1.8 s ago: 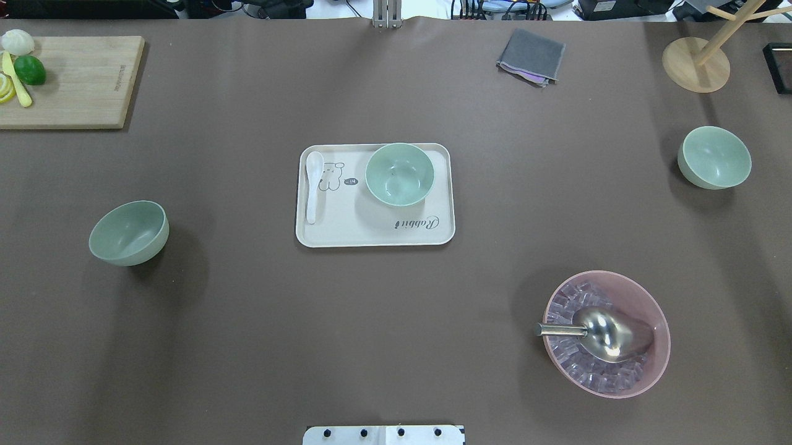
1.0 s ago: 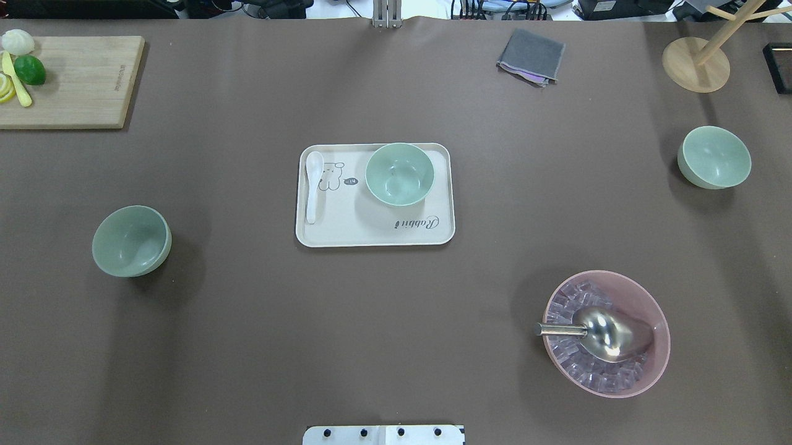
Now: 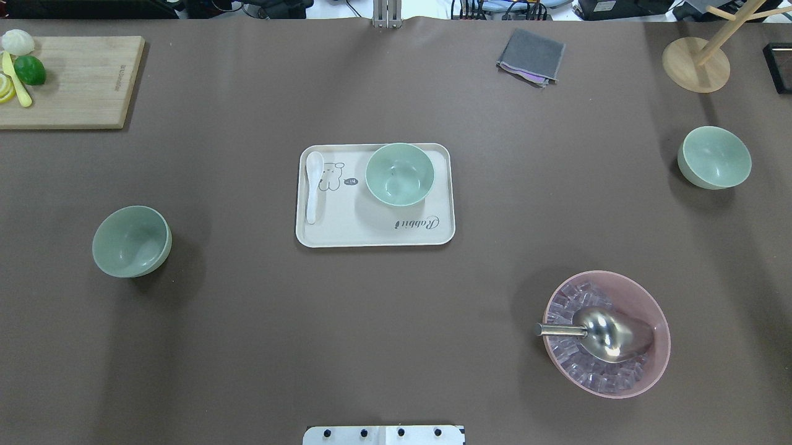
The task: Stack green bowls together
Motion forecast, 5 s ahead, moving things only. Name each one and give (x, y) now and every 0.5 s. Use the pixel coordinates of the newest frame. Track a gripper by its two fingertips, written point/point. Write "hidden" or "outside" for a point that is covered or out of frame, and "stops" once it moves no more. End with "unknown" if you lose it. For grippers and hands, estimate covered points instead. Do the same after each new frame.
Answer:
green bowl: (131, 241) (131, 241) (131, 241) (131, 241) (131, 241) (131, 241) (131, 241) (131, 241) (132, 241) (147, 238) (163, 233)
green bowl: (714, 158) (714, 158) (714, 158) (708, 158) (700, 157) (685, 156) (602, 146) (519, 140) (465, 150) (433, 153) (406, 156)
robot's left gripper: outside outside outside outside outside outside outside (49, 261)/(91, 250) (86, 256)/(114, 248) (110, 252)/(112, 251) (129, 246)/(131, 246)
robot's right gripper: outside outside (770, 181)/outside (726, 169)/(765, 164) (725, 174)/(743, 172) (714, 155)/(717, 155) (649, 142)/(651, 143) (546, 158)/(548, 159) (494, 170)/(496, 171) (462, 182)/(464, 183) (437, 176)/(439, 177)

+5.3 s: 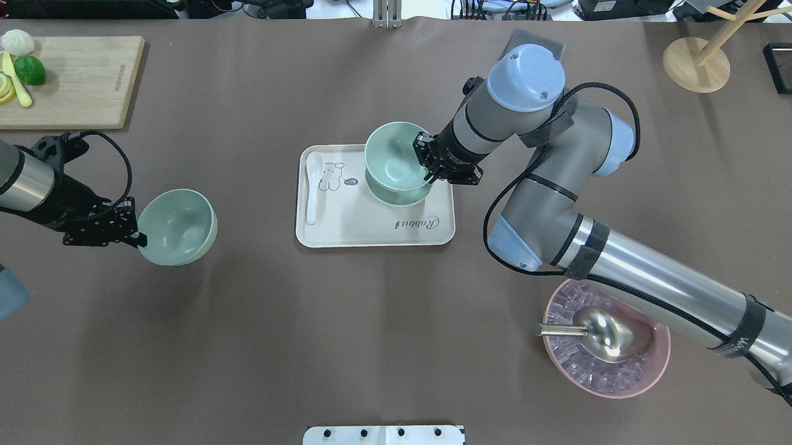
green bowl: (177, 227) (192, 218) (285, 199) (334, 186) (372, 176) (405, 165) (400, 166) stops
robot's left gripper: (143, 242)/(144, 242) (157, 237)/(159, 236) (246, 221)/(248, 220) (339, 197)/(341, 196) (368, 194)/(370, 193) (373, 185)/(375, 184) (360, 182)/(383, 168) (290, 175)/(328, 150) (129, 187)/(178, 183) outside outside
robot's right gripper: (430, 177)/(432, 178) (422, 177)/(431, 182) (433, 157)/(466, 179) (536, 139)/(576, 163) (579, 150)/(620, 171) (588, 154)/(629, 174) (590, 154)/(631, 175) (609, 158)/(650, 177) (689, 179)/(731, 188) (749, 199)/(791, 201) outside

